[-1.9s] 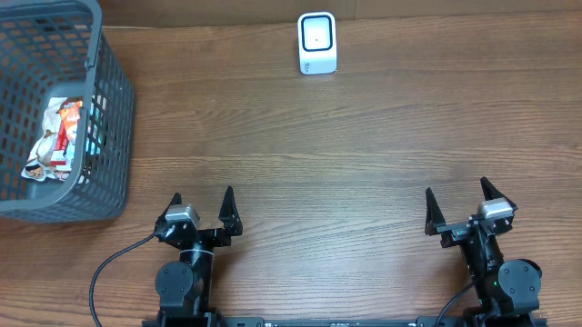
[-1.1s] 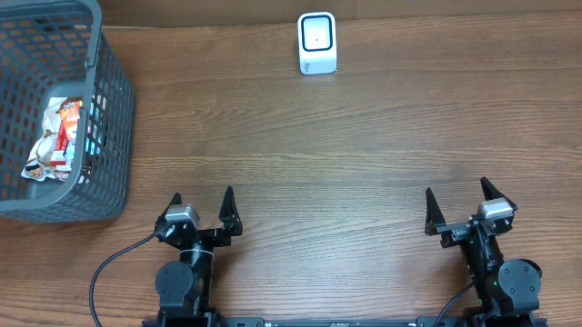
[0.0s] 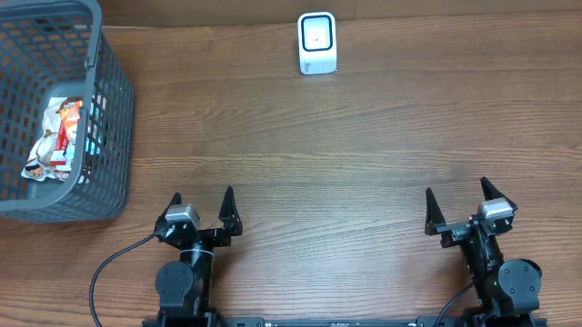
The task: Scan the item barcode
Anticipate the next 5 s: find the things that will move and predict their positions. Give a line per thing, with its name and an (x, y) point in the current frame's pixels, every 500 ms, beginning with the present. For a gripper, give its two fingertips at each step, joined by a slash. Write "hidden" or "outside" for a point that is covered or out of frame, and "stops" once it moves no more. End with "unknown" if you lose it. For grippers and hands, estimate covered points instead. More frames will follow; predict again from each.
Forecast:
robot's left gripper: (183, 193)/(228, 189) (183, 193)/(228, 189) (187, 205)/(232, 201) (192, 214)/(240, 215) (191, 156)/(240, 157) (83, 79)/(140, 62) outside/(35, 76) (36, 129)/(75, 105) (68, 142)/(102, 121) (74, 135)/(109, 118) (82, 142)/(114, 128)

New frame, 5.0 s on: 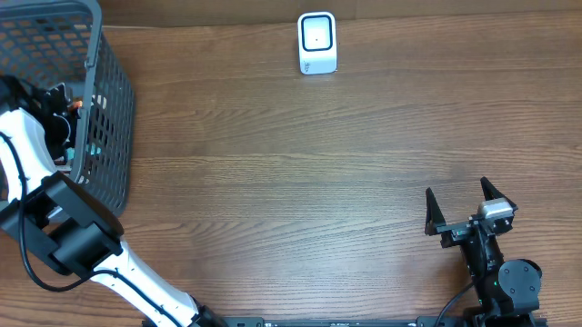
teal wipes packet: (83, 136) (83, 136) (65, 103) (0, 53) (109, 35) (257, 84) (376, 133) (409, 150) (405, 147) (401, 143) (395, 151)
small orange packet: (72, 122) (72, 122) (52, 97) hidden (88, 41) (244, 77) hidden hidden hidden hidden hidden
green-lidded jar: hidden hidden hidden (20, 67) (133, 51) (258, 105) hidden (397, 167) (395, 164) (392, 161) (388, 166)
robot's left gripper: (82, 142)/(114, 128) (89, 141)/(110, 133) (62, 119)/(85, 110) outside/(20, 52) (106, 56)/(142, 52) (243, 101)/(275, 106) (352, 136)/(382, 144) (387, 156)/(413, 165) (373, 147)/(399, 153) (382, 147)/(408, 153) (373, 166)/(397, 172)

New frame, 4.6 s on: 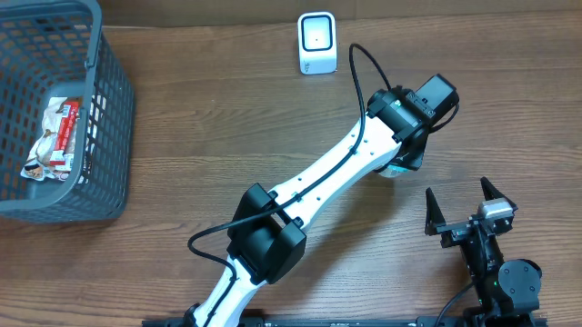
teal wipes packet: (400, 143) (394, 154) (388, 164) stops
small orange packet: hidden hidden hidden hidden hidden hidden hidden hidden (347, 156) (327, 169) (321, 181)
green-lidded jar: (391, 160) (387, 168) (384, 176) stops
robot's left gripper: (380, 152)/(406, 157) (373, 169)/(397, 175) (367, 175)/(410, 184) (369, 160)/(416, 170) (368, 150)/(411, 160) (373, 148)/(409, 156) (379, 156)/(397, 160) (367, 150)/(384, 153) (331, 153)/(349, 156) (317, 169)/(333, 170) (301, 183)/(338, 181)

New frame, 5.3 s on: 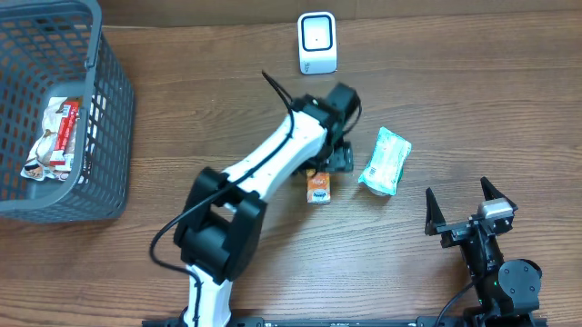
teal wipes packet: (386, 162) (386, 162) (386, 162) (386, 162) (386, 162) (385, 161) (379, 156) (355, 145) (345, 171) (352, 183) (356, 190)
robot's left gripper: (301, 168)/(340, 166) (343, 130)/(373, 136) (366, 152)/(388, 158) (372, 156)/(388, 161) (375, 160)/(383, 163) (376, 163)/(379, 164) (373, 157)/(373, 157) (344, 143)/(344, 143) (341, 169)/(341, 169) (354, 183)/(359, 183) (344, 184)/(362, 183)

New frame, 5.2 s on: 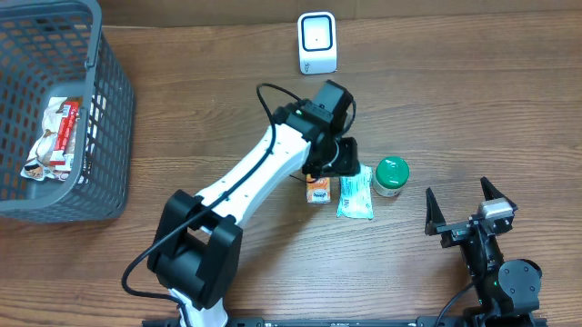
robot's left gripper: (335, 172)/(354, 170) (269, 180)/(301, 177) (257, 175)/(299, 168) (235, 174)/(272, 165) (265, 171)/(265, 171) (264, 143)/(275, 142) (127, 4)/outside outside/(27, 32) outside/(43, 88) (37, 127)/(81, 118) (48, 138)/(88, 131)

